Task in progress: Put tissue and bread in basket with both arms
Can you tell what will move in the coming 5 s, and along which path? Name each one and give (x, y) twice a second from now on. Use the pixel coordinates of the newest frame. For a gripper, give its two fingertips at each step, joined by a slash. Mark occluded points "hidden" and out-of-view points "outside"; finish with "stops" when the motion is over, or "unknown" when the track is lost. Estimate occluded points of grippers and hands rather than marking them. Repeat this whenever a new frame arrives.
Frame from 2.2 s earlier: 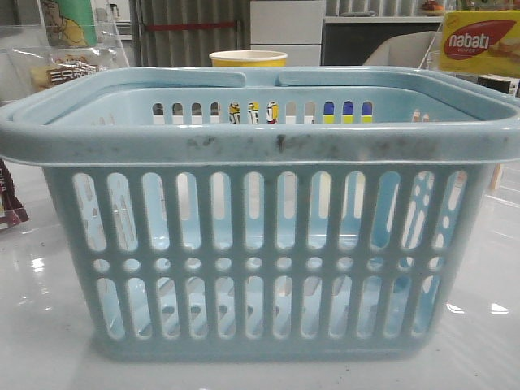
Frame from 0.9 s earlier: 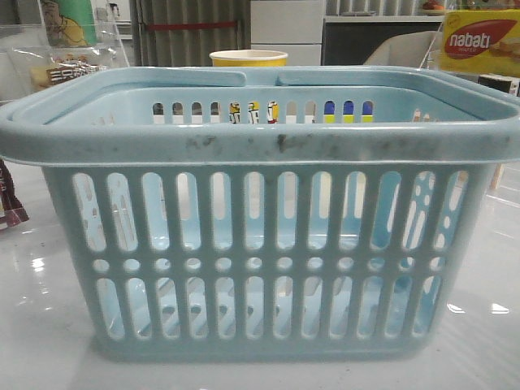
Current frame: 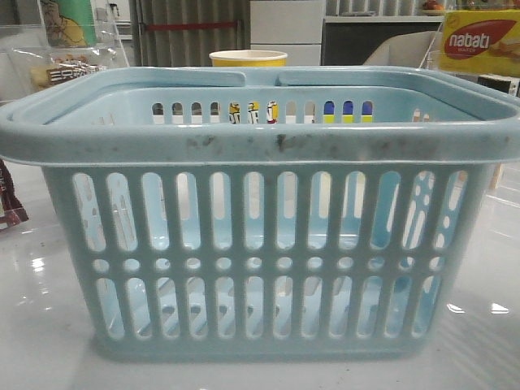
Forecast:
black tissue pack: hidden hidden hidden hidden hidden hidden hidden hidden hidden (300, 112) (339, 255)
right gripper: outside outside outside outside outside outside outside outside outside (268, 55)/(322, 50) (259, 75)/(326, 65)

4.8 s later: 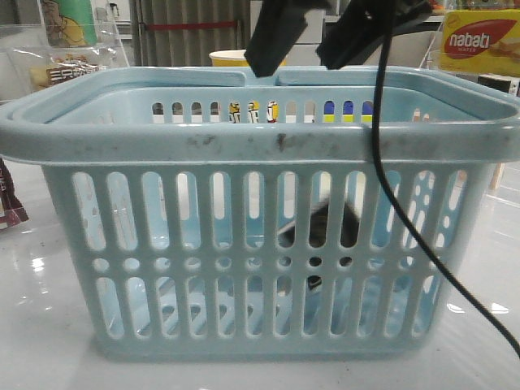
black tissue pack: (318, 244) (374, 276) stops
bread in clear wrapper: (68, 78) (68, 78) (68, 78) (68, 78) (68, 76) (65, 65) (76, 43) (109, 3) (210, 33) (221, 122) (213, 221)
left gripper: outside outside outside outside (59, 78)/(60, 33) (52, 76)/(65, 35) (47, 74)/(69, 36) outside outside (202, 60)/(217, 46) outside

